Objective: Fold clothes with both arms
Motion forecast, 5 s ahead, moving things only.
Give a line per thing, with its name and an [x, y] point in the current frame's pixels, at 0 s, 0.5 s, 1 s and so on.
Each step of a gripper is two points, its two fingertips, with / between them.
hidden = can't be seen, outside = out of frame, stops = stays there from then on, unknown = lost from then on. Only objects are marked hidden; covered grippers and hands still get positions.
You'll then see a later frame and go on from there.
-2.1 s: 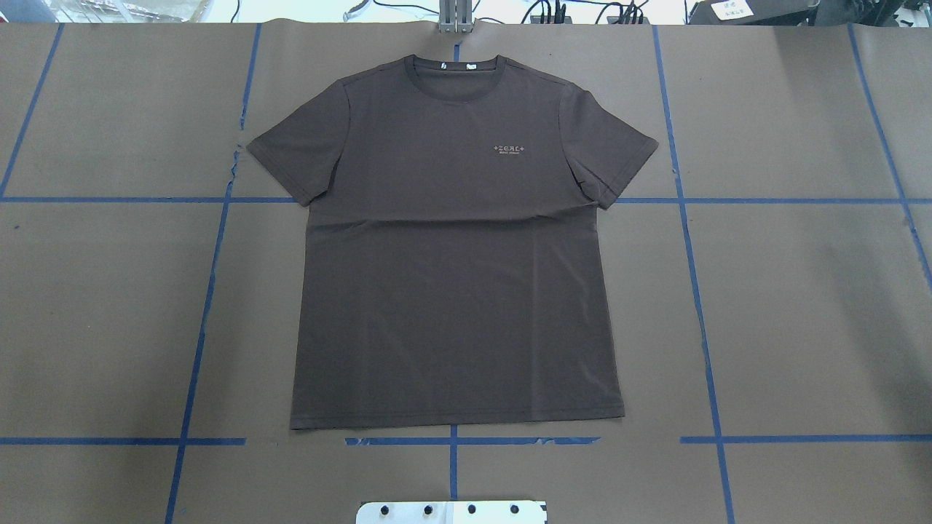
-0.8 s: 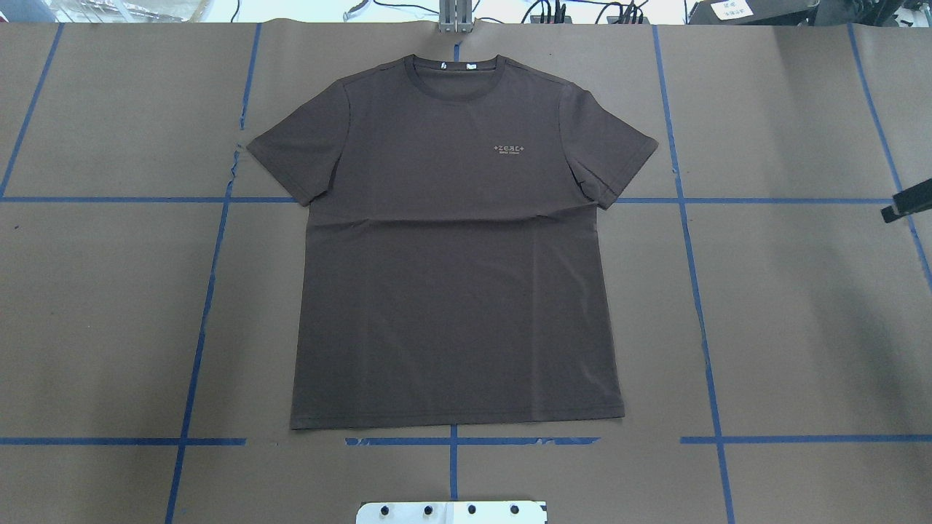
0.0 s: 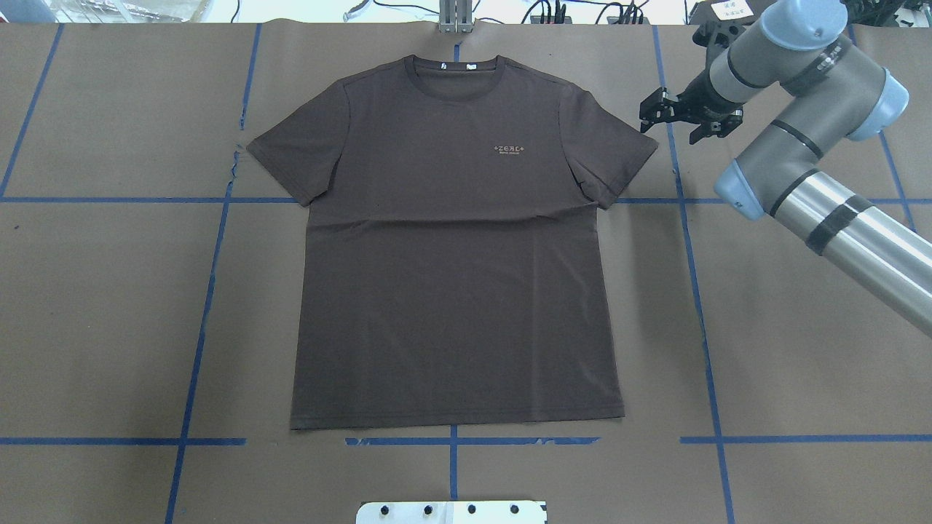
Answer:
robot's right gripper: [642, 130]/[688, 140] [626, 126]/[668, 139] [629, 135]/[666, 146] [643, 143]/[654, 146] [647, 143]/[647, 143] [640, 139]/[658, 145] [639, 138]/[661, 146] [648, 144]/[648, 144] [622, 128]/[623, 129] [552, 124]/[553, 124] [513, 132]/[513, 132]

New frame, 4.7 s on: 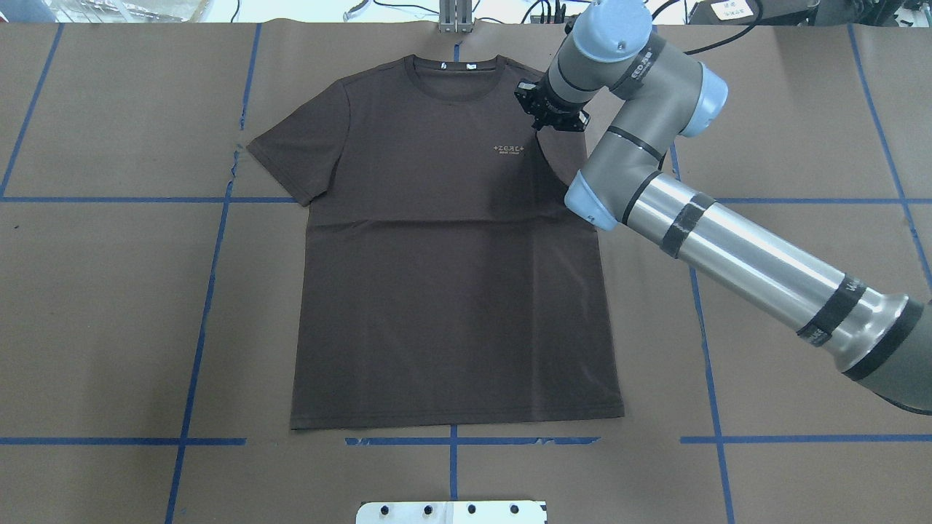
robot's left gripper: outside outside outside [74, 130]/[128, 128] [190, 134]/[238, 125] [231, 148]/[271, 140] [237, 152]/[268, 146] [242, 152]/[268, 147] [244, 153]/[266, 148] [249, 151]/[264, 148] [274, 140]/[274, 140]
robot's right gripper: [535, 127]/[535, 127] [510, 133]/[513, 134] [506, 135]/[536, 150] [554, 161]/[600, 184] [601, 174]/[647, 199] [612, 178]/[658, 202] stops

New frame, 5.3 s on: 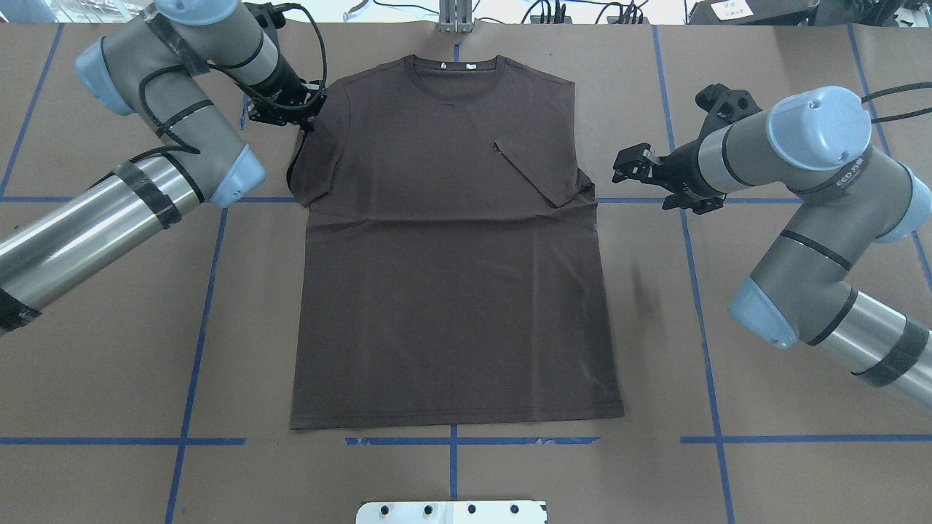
robot's left gripper: [309, 131]/[309, 130] [349, 126]/[349, 126] [369, 129]/[369, 129] [381, 150]/[403, 142] [349, 172]/[397, 149] [292, 227]/[340, 206] [271, 244]/[319, 224] [272, 247]/[321, 227] [272, 247]/[320, 227] [269, 248]/[318, 228] [264, 267]/[313, 248]
robot's right gripper: [616, 179]/[662, 203] [618, 180]/[664, 204] [619, 181]/[665, 205] [618, 179]/[664, 204] [596, 211]/[641, 241] [579, 336]/[629, 367] [592, 393]/[636, 426] [605, 401]/[644, 431] [602, 402]/[639, 429] [611, 404]/[629, 418] [618, 409]/[619, 410]

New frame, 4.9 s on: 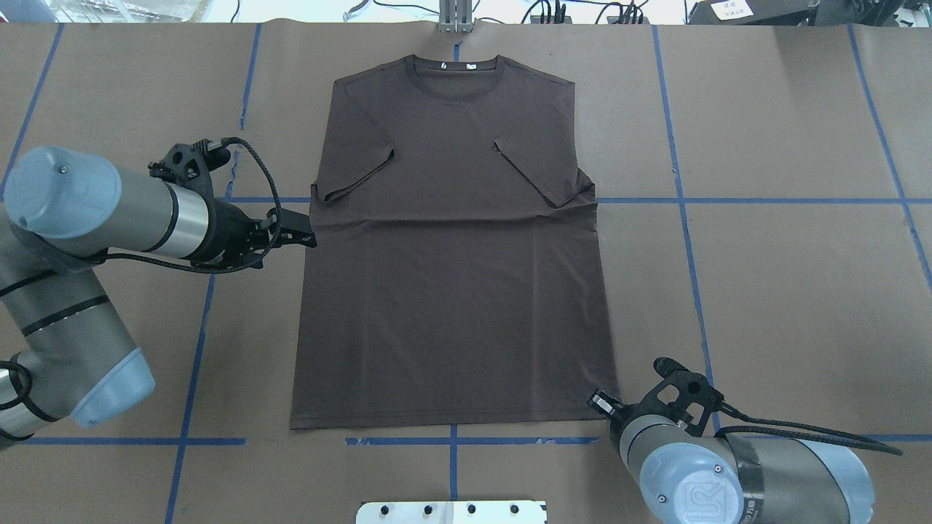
dark brown T-shirt: [454, 246] [454, 246] [454, 246] [454, 246] [454, 246] [454, 247] [451, 262] [447, 291] [444, 278] [439, 236] [432, 211]
robot's left gripper: [264, 260]/[313, 241] [249, 358]/[297, 336] [274, 425]/[320, 403] [279, 435]/[319, 417] [288, 431]/[308, 422] [298, 427]/[298, 427] [292, 437]/[293, 437] [287, 502]/[288, 502] [300, 394]/[301, 394] [303, 250]/[303, 250] [278, 167]/[278, 166]
robot's right gripper: [618, 409]/[619, 410] [611, 405]/[612, 406] [611, 402]/[612, 402] [613, 401]/[614, 402] [613, 400]/[614, 401] [612, 399]/[613, 399] [614, 403]/[615, 403] [635, 451]/[636, 452] [611, 372]/[612, 373] [580, 246]/[581, 247] [566, 158]/[567, 159]

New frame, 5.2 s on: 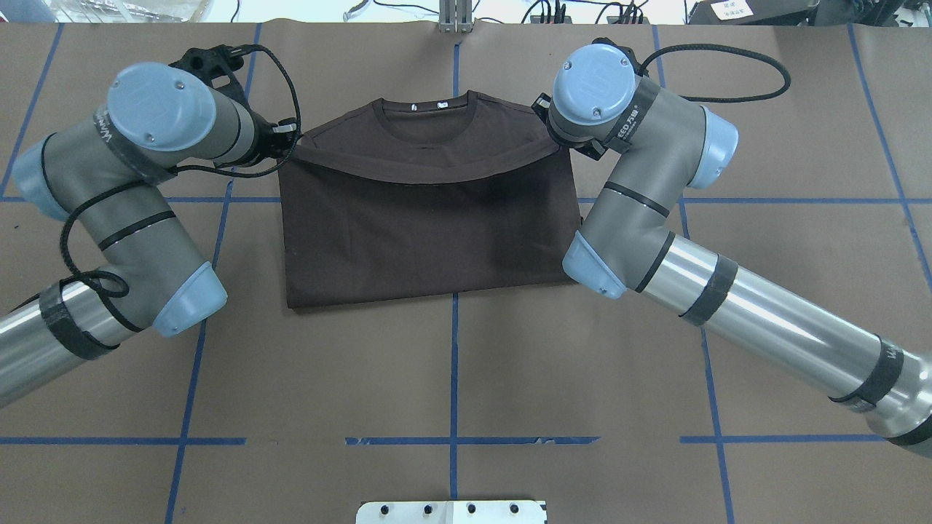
dark brown T-shirt: [430, 201] [431, 196] [431, 194] [431, 194] [431, 194] [431, 194] [430, 195] [430, 196] [484, 290] [521, 377] [521, 387]
robot's left gripper: [278, 152]/[278, 152] [279, 143]/[280, 143] [278, 144]/[282, 142] [282, 140]/[300, 133] [282, 152]/[300, 145] [280, 150]/[300, 142] [277, 150]/[297, 143] [272, 152]/[292, 145] [275, 154]/[294, 146] [286, 164]/[308, 155] [308, 241]/[332, 226]
robot's right gripper: [563, 138]/[564, 139] [563, 126]/[564, 127] [556, 122]/[558, 123] [543, 128]/[570, 152] [557, 203]/[587, 232] [560, 243]/[589, 272] [568, 255]/[592, 279] [579, 269]/[580, 270] [603, 420]/[604, 421] outside [605, 465]/[654, 497]

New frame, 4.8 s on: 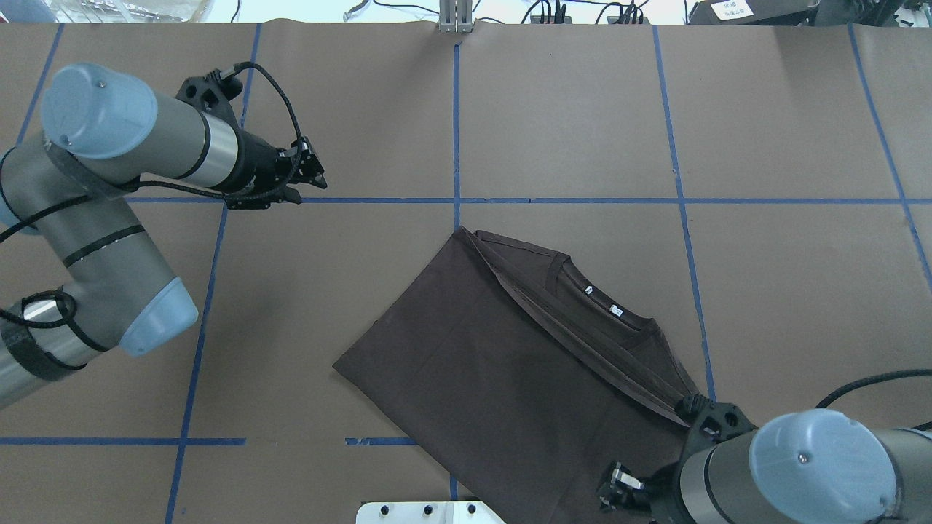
dark brown T-shirt: [521, 387] [521, 387] [521, 387] [521, 387] [520, 386] [500, 370] [460, 328] [429, 265] stops
robot's left gripper: [300, 197]/[323, 183] [313, 313]/[356, 287] [323, 380]/[373, 356] [328, 383]/[370, 362] [339, 370]/[361, 360] [332, 326]/[333, 326] [312, 216]/[314, 215] [349, 113]/[352, 112] [341, 117]/[365, 105] [326, 140]/[352, 127] [325, 142]/[351, 129]
robot's right gripper: [607, 512]/outside [596, 411]/[653, 454] [599, 381]/[652, 421] [599, 382]/[652, 421] [598, 381]/[651, 420] [591, 380]/[643, 420] [562, 376]/[612, 416] [557, 373]/[607, 412] [550, 349]/[597, 386] [490, 339]/[535, 371] [482, 359]/[539, 371]

